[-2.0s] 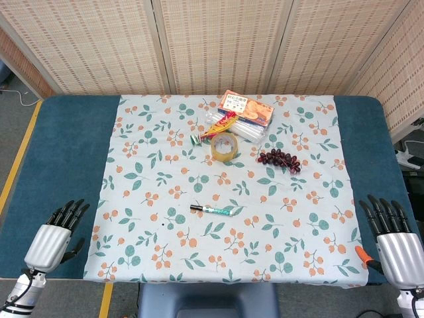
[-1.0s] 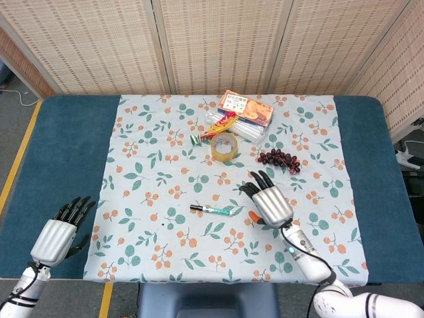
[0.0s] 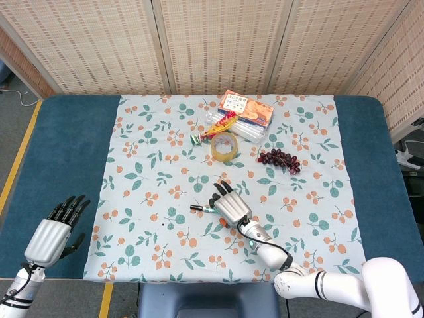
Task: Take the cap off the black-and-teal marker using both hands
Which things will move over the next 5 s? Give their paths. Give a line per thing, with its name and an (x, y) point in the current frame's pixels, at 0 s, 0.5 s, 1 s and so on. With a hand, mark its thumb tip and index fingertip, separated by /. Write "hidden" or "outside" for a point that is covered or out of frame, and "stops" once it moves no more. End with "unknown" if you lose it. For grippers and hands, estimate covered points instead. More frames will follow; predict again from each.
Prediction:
teal and white marker: (217, 211) (217, 213) (217, 215) (214, 217) (209, 215) (229, 205) (220, 200) (211, 200) (195, 197) stops
black marker cap: (196, 207) (197, 212) (197, 219) (194, 220) (189, 219) (207, 203) (199, 195) (193, 195) (176, 191) stops
left hand: (84, 234)/(89, 201) (84, 233)/(90, 200) (84, 233)/(90, 200) (83, 233)/(88, 200) (83, 233)/(88, 200) (94, 231)/(103, 205) (137, 216)/(152, 191) (157, 201)/(166, 180) (162, 197)/(168, 180) (167, 200)/(171, 184) (169, 201)/(175, 182)
right hand: (220, 218)/(211, 205) (220, 218)/(212, 206) (219, 218)/(211, 208) (216, 219)/(208, 209) (214, 219)/(205, 209) (231, 209)/(229, 200) (221, 204)/(220, 196) (211, 204)/(211, 196) (194, 201)/(194, 194) stops

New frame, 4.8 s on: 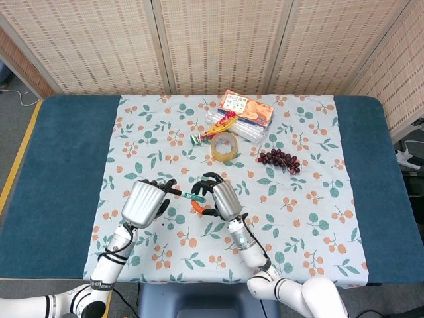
black marker cap: (174, 191) (174, 191) (174, 191) (174, 194) (173, 194) (172, 193) (173, 192) (172, 193) (172, 195) (171, 193) (164, 188)
left hand: (168, 200)/(175, 181) (170, 202)/(175, 185) (172, 201)/(177, 185) (175, 199)/(178, 187) (174, 198)/(176, 189) (174, 200)/(176, 190) (174, 198)/(177, 190) (175, 198)/(177, 189) (175, 198)/(176, 191) (175, 197)/(175, 190) (169, 192)/(169, 185)

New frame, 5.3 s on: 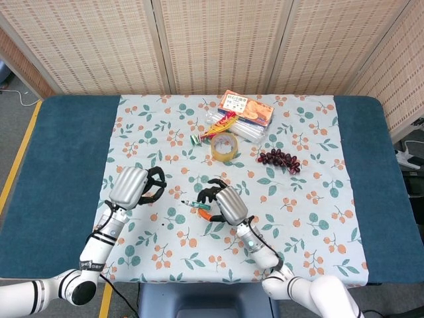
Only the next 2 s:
teal and white marker: (197, 205) (213, 211) (220, 216) stops
black marker cap: (158, 184) (152, 200) (161, 212) (168, 215) (168, 215)
left hand: (163, 188)/(164, 180) (155, 203)/(156, 196) (160, 214)/(164, 198) (145, 221)/(154, 191) (104, 237)/(111, 204)
right hand: (199, 210)/(198, 201) (218, 214)/(215, 206) (228, 219)/(220, 204) (256, 224)/(243, 194) (318, 237)/(312, 199)

